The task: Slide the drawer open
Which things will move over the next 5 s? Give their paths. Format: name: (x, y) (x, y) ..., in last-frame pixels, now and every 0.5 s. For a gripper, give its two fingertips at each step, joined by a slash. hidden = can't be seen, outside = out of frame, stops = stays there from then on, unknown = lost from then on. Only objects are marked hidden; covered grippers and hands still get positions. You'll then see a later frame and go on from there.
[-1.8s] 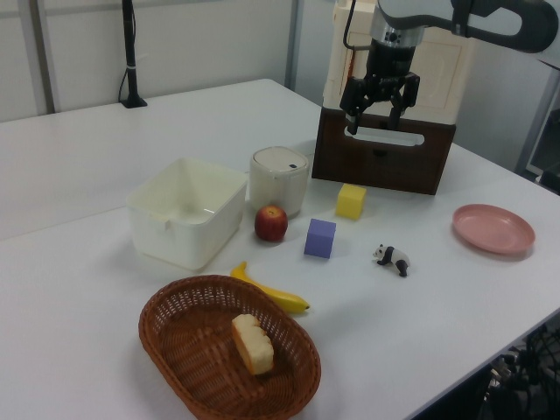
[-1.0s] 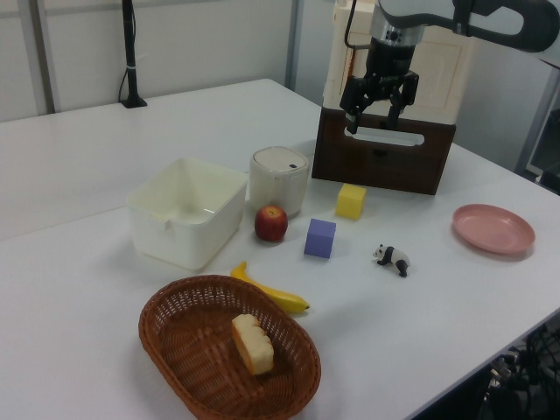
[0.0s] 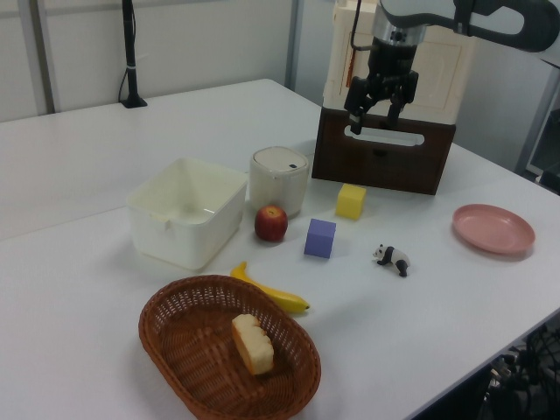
gripper: (390, 124)/(356, 132) (395, 115)/(380, 133) (393, 130)/(380, 151) (399, 129)/(387, 151) (396, 132)/(384, 155) (399, 130)/(386, 153) (398, 136)/(385, 158) (398, 138)/(386, 161) (395, 144)/(384, 168) (391, 148)/(380, 171) (387, 150)/(377, 174)

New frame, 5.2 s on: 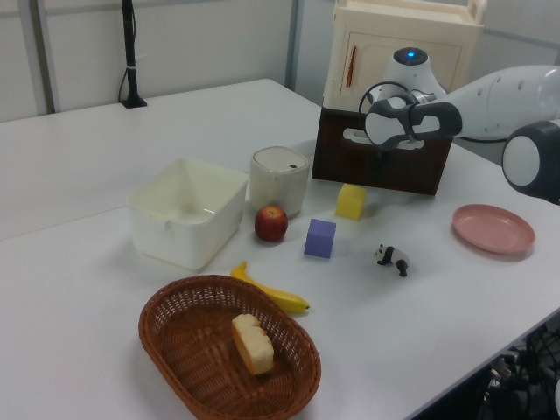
gripper: (385, 150)/(375, 174) (379, 150)/(369, 174) (377, 152)/(368, 173) (377, 154)/(371, 170) (377, 155)/(372, 168) (377, 158)/(372, 170) (374, 161)/(369, 173) stops

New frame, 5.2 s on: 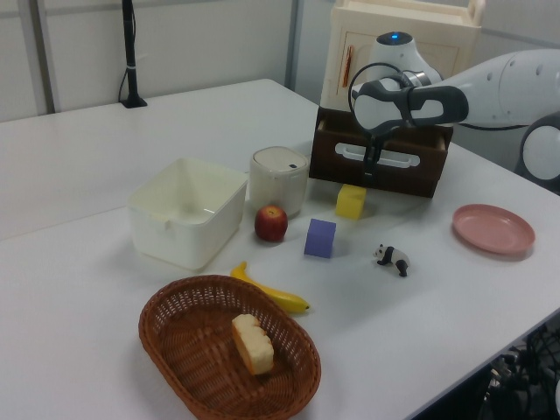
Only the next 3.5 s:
gripper: (373, 165)/(368, 178) (371, 167)/(367, 180) (371, 162)/(364, 183) (374, 149)/(364, 171) (386, 127)/(371, 148) (394, 129)/(370, 144) (397, 133)/(368, 145) (395, 133)/(363, 142)

